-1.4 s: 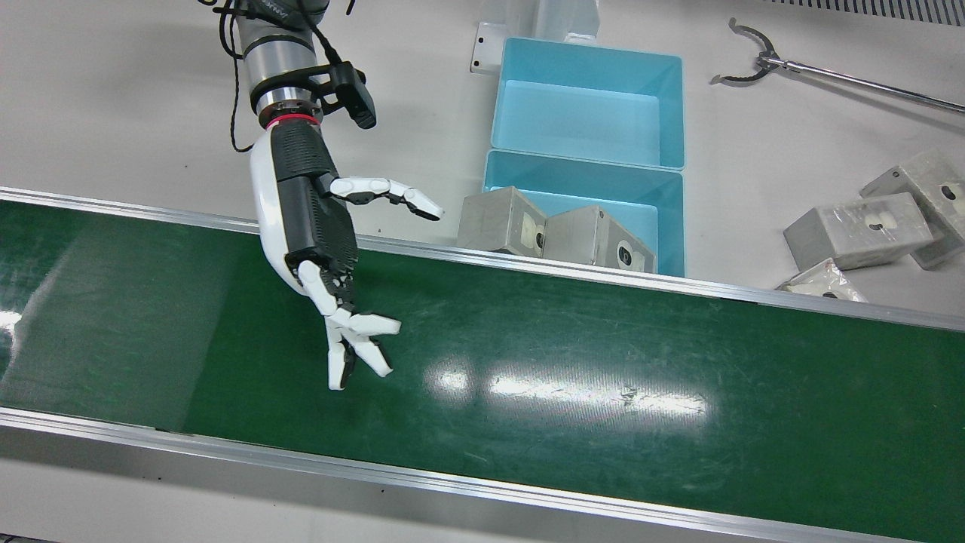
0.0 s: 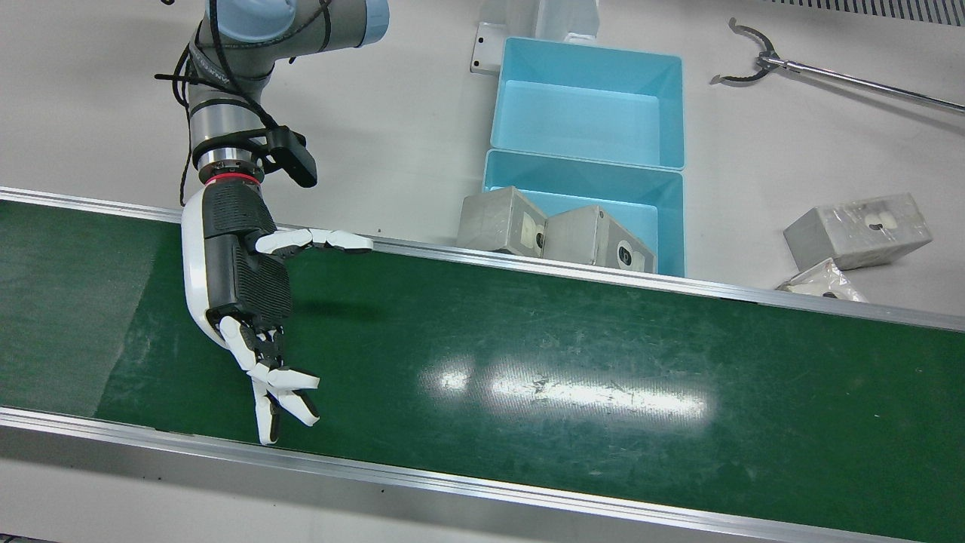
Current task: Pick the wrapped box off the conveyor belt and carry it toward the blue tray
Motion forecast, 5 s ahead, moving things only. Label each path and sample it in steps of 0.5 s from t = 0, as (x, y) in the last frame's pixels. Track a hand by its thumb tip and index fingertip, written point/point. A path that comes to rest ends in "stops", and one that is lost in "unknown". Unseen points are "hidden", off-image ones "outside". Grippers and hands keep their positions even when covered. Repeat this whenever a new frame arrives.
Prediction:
plastic-wrapped grey box: hidden hidden hidden hidden (960, 424) (951, 418) (940, 412) (923, 406) (907, 400) (874, 393) (835, 386)
white five-fingered robot hand: (371, 244)/(318, 383) (355, 252)/(297, 387) (339, 261)/(276, 391) (342, 261)/(279, 392) (360, 256)/(301, 393) (380, 246)/(335, 397) (399, 237)/(365, 401) (408, 238)/(374, 398) (417, 240)/(383, 395) stops

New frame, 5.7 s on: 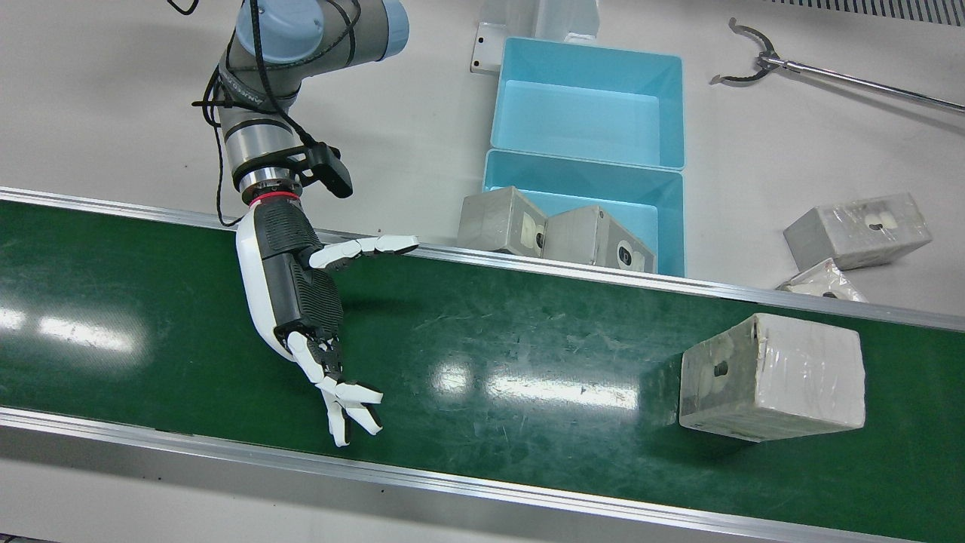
plastic-wrapped grey box: (774, 377) (736, 372) (699, 366) (660, 361) (620, 355) (581, 350) (542, 344) (505, 339) (479, 336) (444, 331) (408, 325)
white five-fingered robot hand: (416, 241)/(380, 398) (415, 242)/(379, 398) (413, 243)/(377, 398) (414, 243)/(377, 398) (414, 243)/(378, 397) (415, 244)/(379, 396) (416, 245)/(380, 394) (416, 246)/(382, 392) (417, 247)/(383, 392) (413, 254)/(387, 389) (407, 263)/(393, 385)

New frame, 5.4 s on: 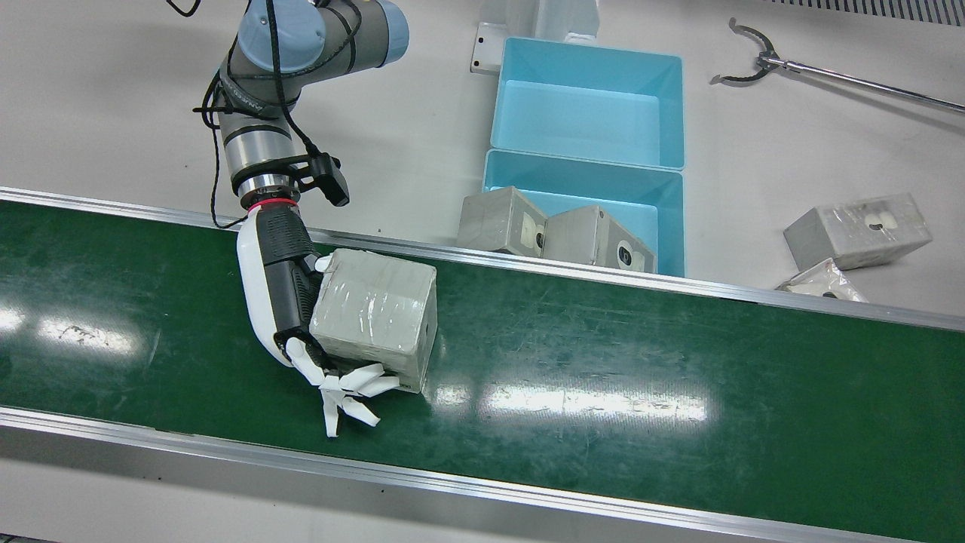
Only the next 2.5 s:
plastic-wrapped grey box: (375, 320) (459, 243) (543, 167) (589, 129) (635, 92) (680, 54)
white five-fingered robot hand: (401, 271)/(398, 382) (465, 203)/(451, 286) (528, 134)/(504, 190) (571, 96)/(565, 156) (614, 59)/(625, 123) (656, 22)/(686, 90)

